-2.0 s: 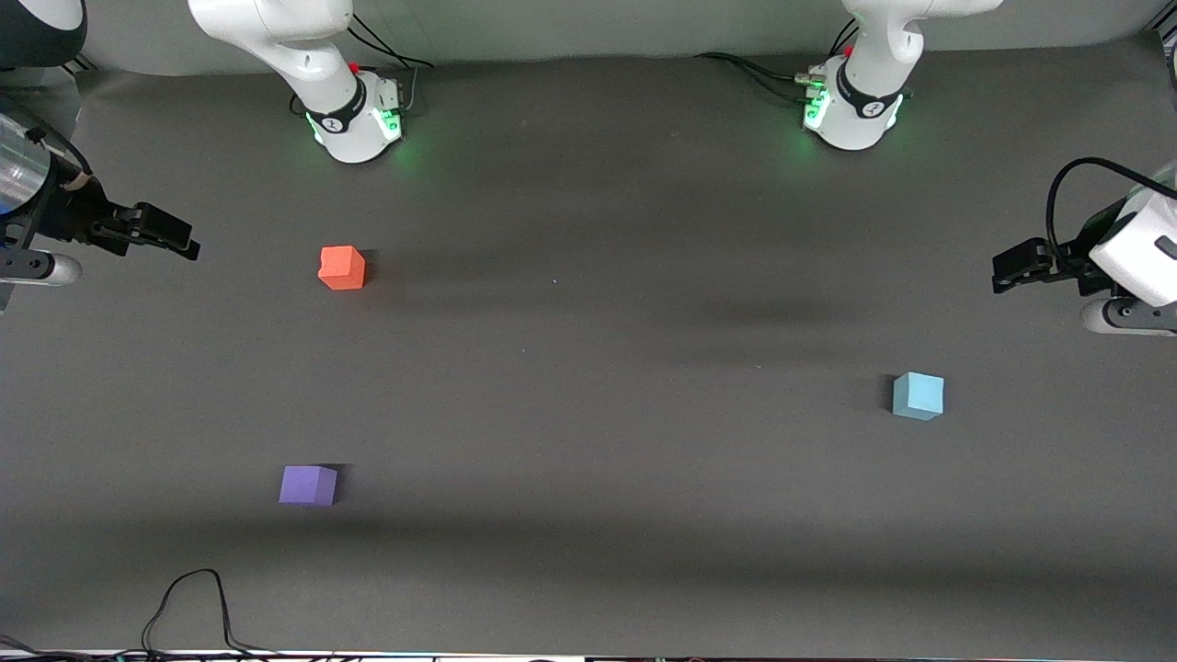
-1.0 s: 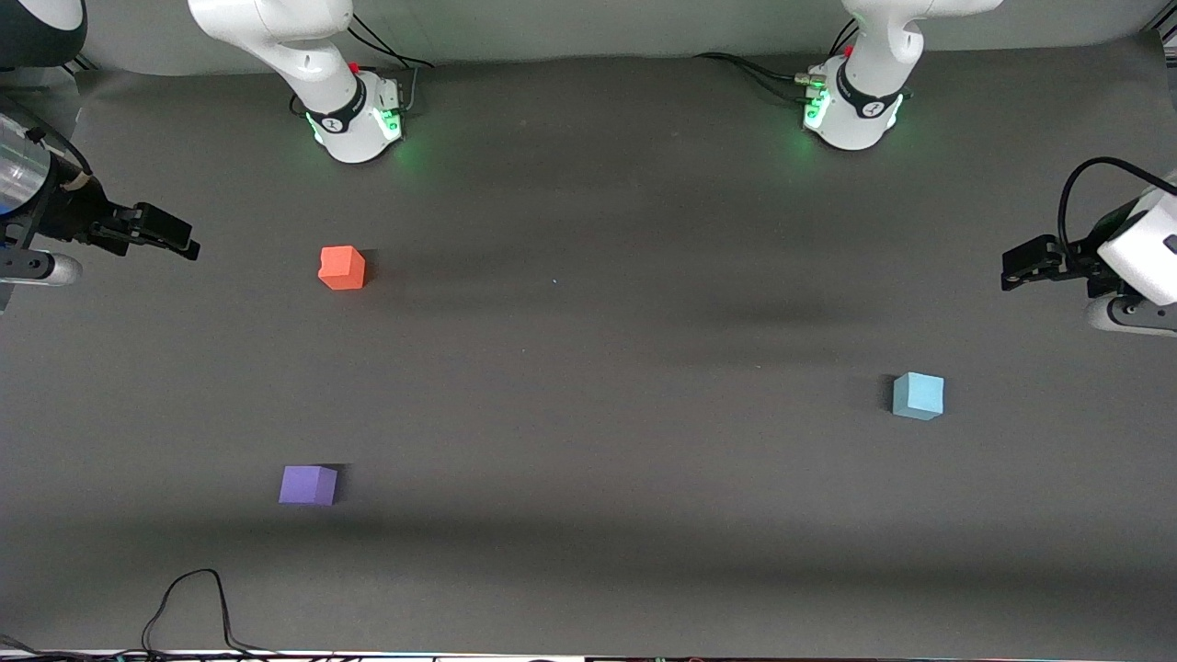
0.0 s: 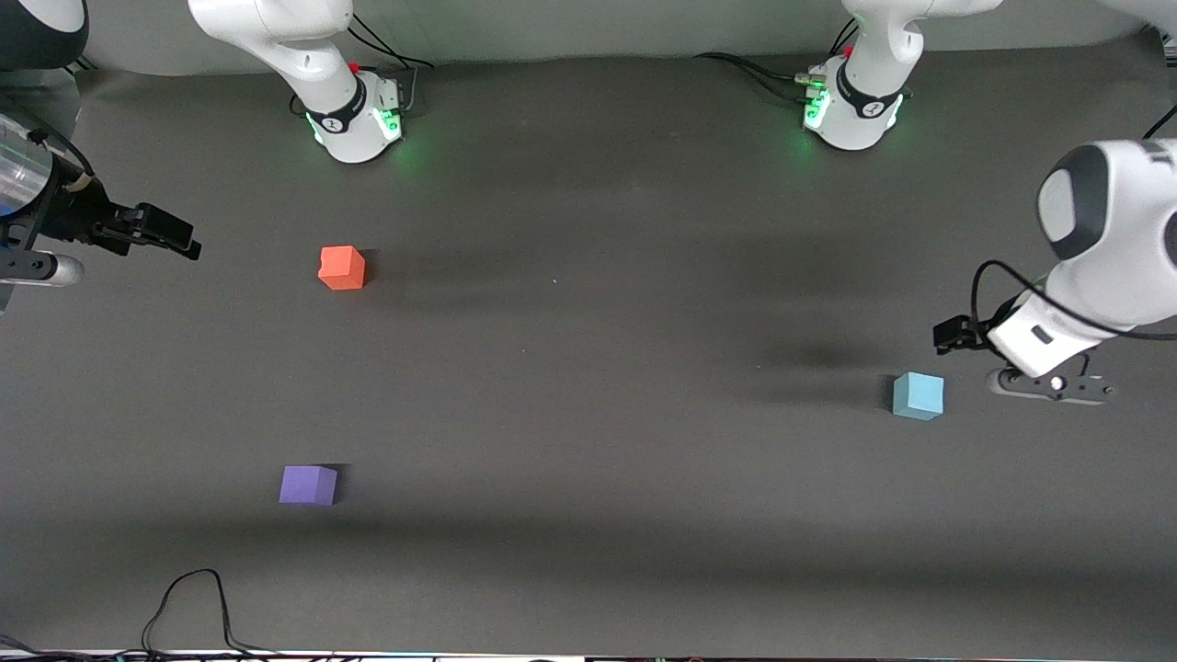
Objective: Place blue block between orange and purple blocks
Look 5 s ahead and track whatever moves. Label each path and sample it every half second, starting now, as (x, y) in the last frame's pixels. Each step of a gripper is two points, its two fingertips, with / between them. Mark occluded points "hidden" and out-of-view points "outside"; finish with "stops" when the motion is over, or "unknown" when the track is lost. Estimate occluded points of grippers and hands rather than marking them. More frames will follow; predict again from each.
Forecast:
light blue block: (918, 395) (918, 395) (918, 395) (918, 395) (917, 395) (916, 395) (914, 395) (914, 395) (912, 395) (931, 386) (906, 372)
robot's left gripper: (941, 349)/(1006, 356) (911, 378)/(969, 385) (891, 394)/(945, 401) (888, 399)/(941, 406) (885, 401)/(937, 408) (884, 403)/(936, 410) (885, 402)/(936, 409) (882, 400)/(933, 407) (890, 404)/(920, 408) (898, 402)/(929, 407) (937, 375)/(973, 379)

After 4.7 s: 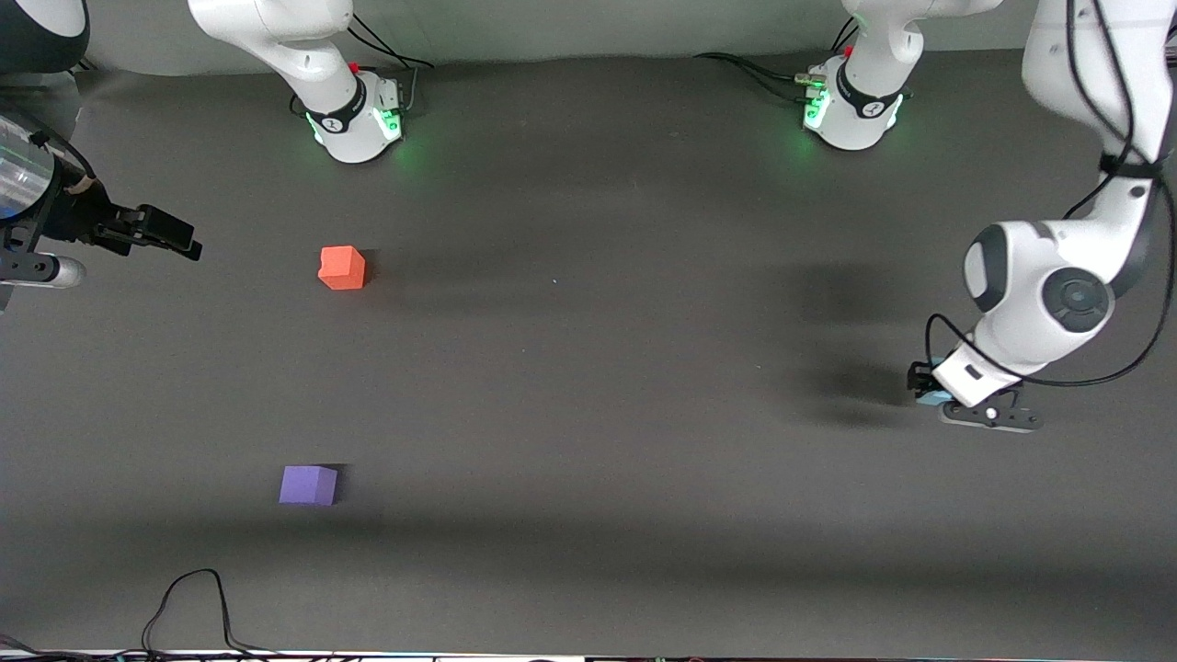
light blue block: (940, 383) (881, 365) (820, 347) (669, 309) hidden (568, 302) (568, 307) stops
robot's left gripper: (916, 394)/(949, 398) (933, 369)/(968, 371) (803, 357)/(838, 354) (634, 320)/(667, 314) (556, 281)/(586, 277) (552, 309)/(578, 306) (553, 324)/(578, 321) (549, 327)/(584, 323) (546, 335)/(594, 328) (616, 350)/(675, 340) (846, 367)/(911, 364)

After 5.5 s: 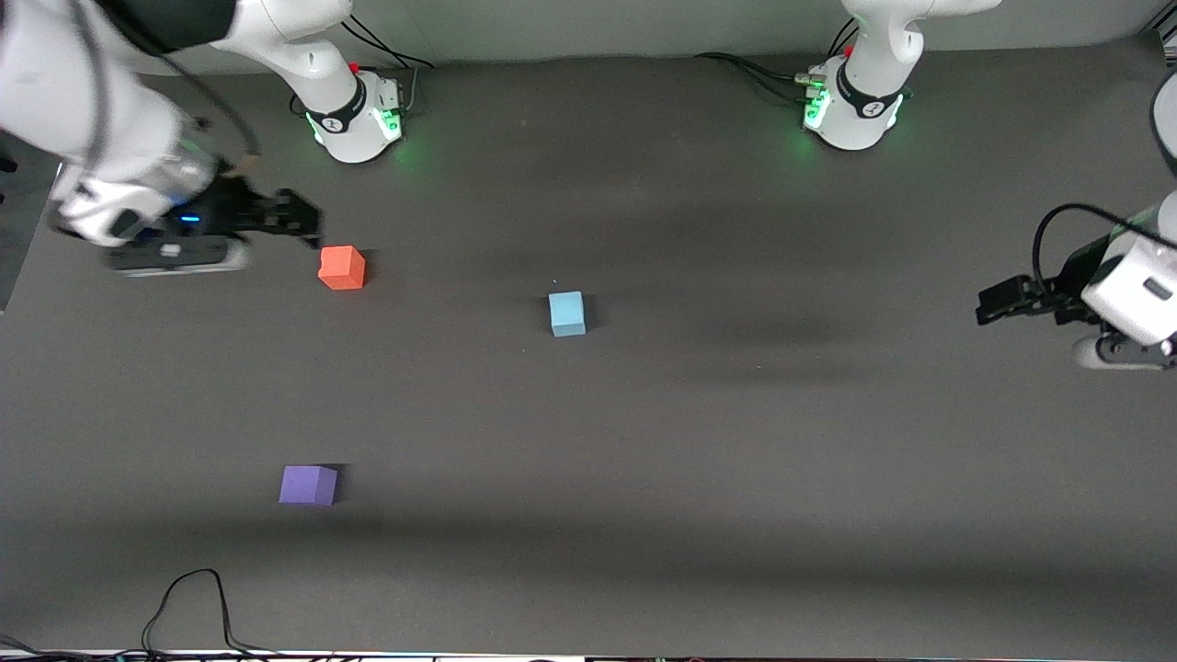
light blue block: (568, 313) (568, 313) (568, 313) (568, 313) (561, 314) (487, 317) (404, 327) (351, 343) (314, 357) (323, 362) (326, 364)
robot's left gripper: (981, 318)/(1053, 318) (1003, 286)/(1080, 286) (995, 281)/(1072, 285) stops
robot's right gripper: (249, 248)/(317, 243) (449, 272)/(508, 266) (523, 312)/(573, 307) (538, 320)/(584, 315) (548, 320)/(575, 317) (483, 325)/(513, 324) (326, 318)/(360, 319) (278, 344)/(307, 343) (300, 359)/(326, 358) (307, 366)/(333, 364) (310, 367)/(335, 365)

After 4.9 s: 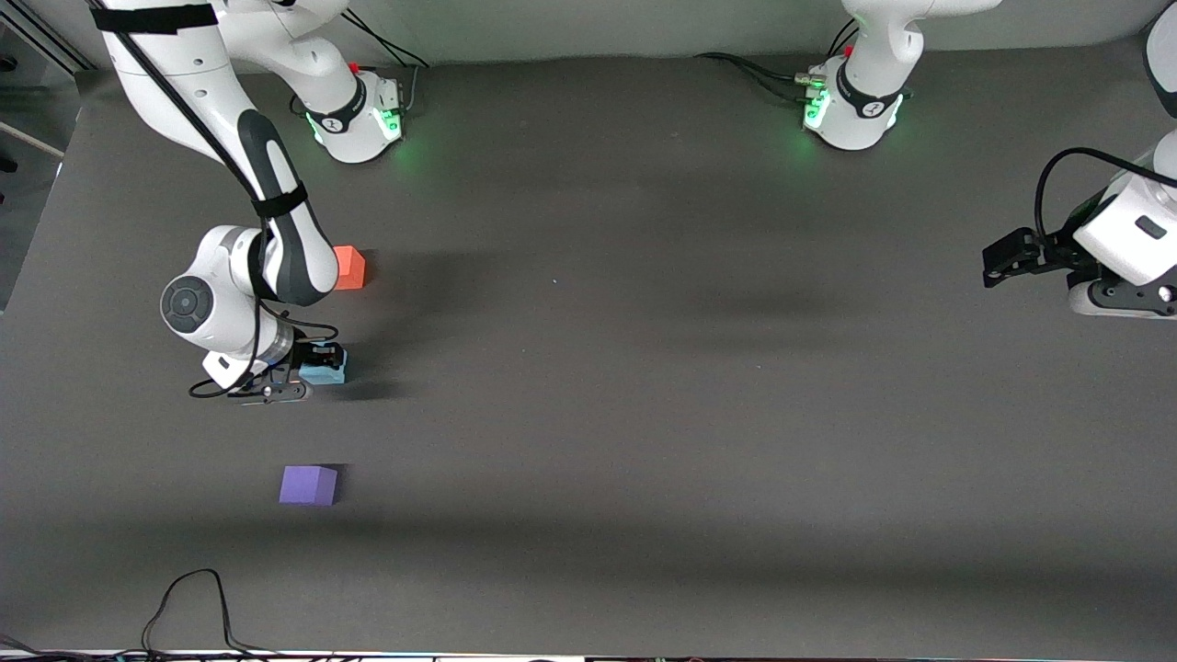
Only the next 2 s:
robot's right gripper: (308, 367)/(334, 365) (303, 368)/(342, 365) (284, 369)/(332, 360) (181, 315)/(241, 298) (119, 238)/(187, 223)

